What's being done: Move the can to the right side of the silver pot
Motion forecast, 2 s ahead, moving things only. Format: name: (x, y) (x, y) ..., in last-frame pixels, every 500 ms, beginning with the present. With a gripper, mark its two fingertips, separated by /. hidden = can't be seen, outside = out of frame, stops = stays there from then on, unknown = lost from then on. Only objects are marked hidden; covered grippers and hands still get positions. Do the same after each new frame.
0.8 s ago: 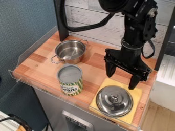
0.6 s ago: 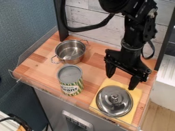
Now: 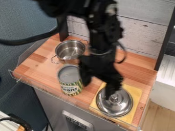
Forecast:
green beans can: (70, 80) (70, 80) (71, 80) (79, 73) (94, 64)
black robot gripper: (85, 86)/(108, 99) (58, 88)/(77, 101) (44, 88)/(59, 99) (57, 79)/(72, 89) (77, 69)/(91, 78)

